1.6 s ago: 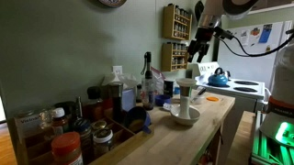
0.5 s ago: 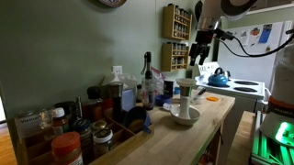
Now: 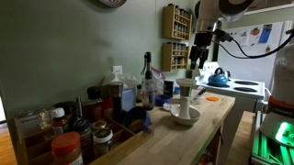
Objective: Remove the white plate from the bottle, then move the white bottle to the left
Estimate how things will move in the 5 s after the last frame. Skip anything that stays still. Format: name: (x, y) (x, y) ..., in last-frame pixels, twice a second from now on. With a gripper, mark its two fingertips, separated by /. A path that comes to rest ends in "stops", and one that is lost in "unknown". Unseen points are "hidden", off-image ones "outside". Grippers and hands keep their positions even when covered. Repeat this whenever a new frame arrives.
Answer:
small white plate: (186, 82) (186, 82) (186, 82) (186, 82) (186, 82) (184, 80) (181, 77) (183, 69) (191, 68) (194, 67) (194, 67)
gripper: (200, 69)/(192, 70) (199, 73)/(192, 73) (197, 76)/(190, 76) (193, 80)/(187, 79) (190, 81)/(187, 80) (188, 80)/(188, 80) (186, 76)/(186, 76) (188, 69)/(188, 69) (197, 68)/(197, 67) (202, 67)/(201, 67) (201, 66)/(201, 66)

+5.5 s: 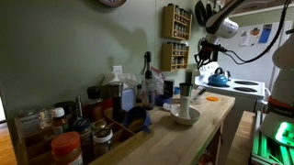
small white plate: (192, 70) (191, 73) (191, 75) (192, 76) (191, 81) (189, 86) hidden hidden hidden hidden hidden
gripper: (198, 70)/(198, 70) (197, 74)/(197, 74) (197, 77)/(197, 76) (197, 77)/(197, 76) (197, 81)/(196, 81) (195, 85)/(195, 85) (194, 87)/(193, 87) (194, 89)/(193, 89) (196, 90)/(191, 87) (199, 87)/(190, 83) (202, 83)/(192, 80)

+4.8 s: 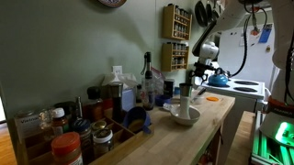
gripper: (201, 85)/(191, 82) (204, 80)/(193, 77) (203, 78)/(192, 75) (201, 78)/(189, 75) (200, 78)/(188, 76) (200, 78)/(188, 76) (197, 79)/(185, 77) (194, 82)/(182, 80) (193, 85)/(181, 84) (192, 88)/(179, 87) (188, 89)/(181, 89)

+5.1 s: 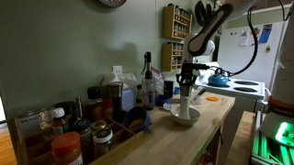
small white bottle: hidden hidden (174, 83) (170, 83) (169, 83) (168, 84) (160, 88) (152, 94) (147, 102) (145, 106) (145, 108)
gripper: (188, 89)/(181, 89) (187, 87)/(180, 87) (181, 78)/(174, 77) (174, 75)/(167, 74) (173, 76)/(166, 75) (172, 76)/(166, 75) (165, 78)/(159, 77) (156, 84)/(151, 86) (149, 91)/(144, 93) (148, 95)/(142, 97) (147, 97)/(142, 99)

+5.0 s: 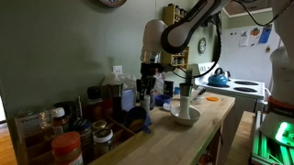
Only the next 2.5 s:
gripper: (147, 97)/(142, 99) (147, 91)/(138, 94) (151, 80)/(140, 80) (163, 66)/(153, 66) (174, 57)/(164, 56) (177, 55)/(168, 54)

